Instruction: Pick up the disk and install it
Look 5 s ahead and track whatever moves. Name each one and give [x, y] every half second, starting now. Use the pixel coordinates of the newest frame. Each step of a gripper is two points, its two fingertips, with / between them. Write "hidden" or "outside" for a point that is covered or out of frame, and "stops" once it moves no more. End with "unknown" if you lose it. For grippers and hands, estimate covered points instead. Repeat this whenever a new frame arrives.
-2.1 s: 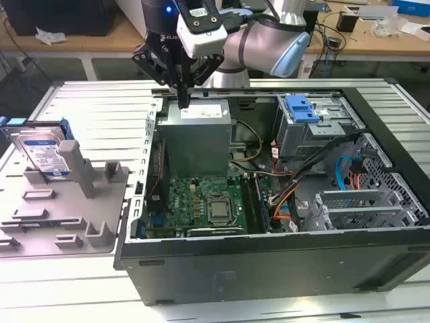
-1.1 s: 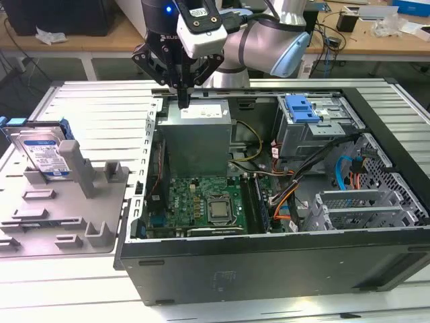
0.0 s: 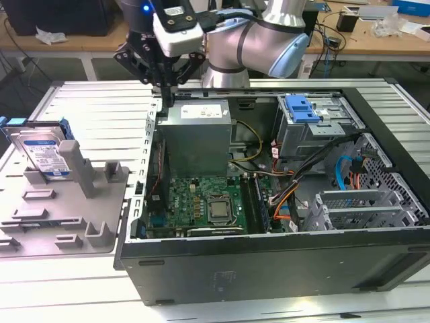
gripper: [172, 107]/[172, 107] [160, 105]/[159, 105] [146, 104]/[146, 104] [132, 104]/[131, 104] [114, 105]/[113, 105] [99, 104]/[99, 104] [83, 103]/[83, 103] [69, 102]/[69, 102] [50, 101]/[50, 101] [30, 100]/[30, 100] [18, 99]/[18, 99]

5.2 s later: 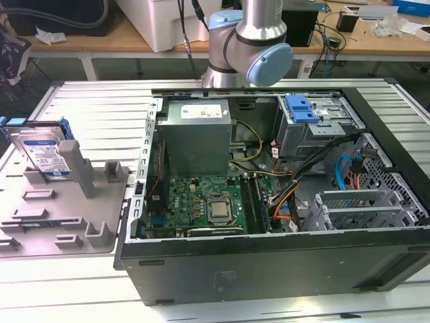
gripper: [18, 99]/[18, 99] [18, 99]/[18, 99] [18, 99]/[18, 99] [18, 99]/[18, 99] [17, 100]/[17, 99] [16, 100]/[16, 100] [14, 100]/[14, 100] [13, 101]/[13, 101] [13, 102]/[11, 102] [19, 102]/[4, 104] [20, 103]/[2, 105]

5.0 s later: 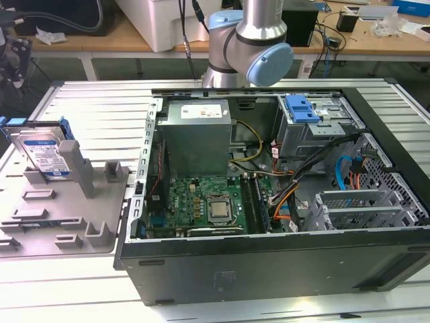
gripper: [20, 103]/[2, 105] [25, 101]/outside [25, 101]/outside [25, 101]/outside [25, 101]/outside [24, 101]/outside [23, 101]/outside [22, 101]/outside [21, 101]/outside stops

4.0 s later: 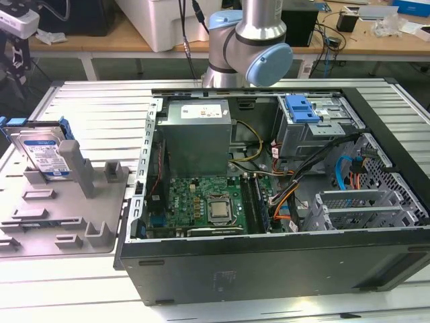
gripper: [21, 101]/outside [20, 101]/outside [19, 101]/outside [17, 101]/outside [17, 101]/outside [16, 101]/outside [16, 102]/[2, 117] stops

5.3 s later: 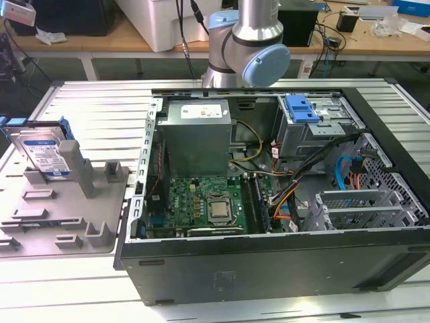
gripper: [14, 102]/[2, 117] [13, 103]/[2, 118] [13, 106]/[1, 122] [16, 108]/[4, 123] [18, 111]/[7, 127] [20, 115]/[9, 130] [21, 117]/[10, 132] [21, 119]/[10, 134] [22, 121]/[11, 136] stops

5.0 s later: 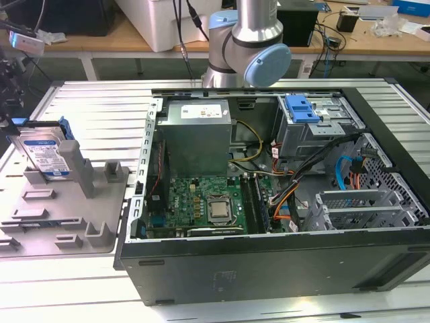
gripper: [23, 124]/[13, 139] [24, 127]/[15, 140] [25, 129]/[17, 141] [26, 130]/[18, 143] [27, 132]/[19, 145] stops

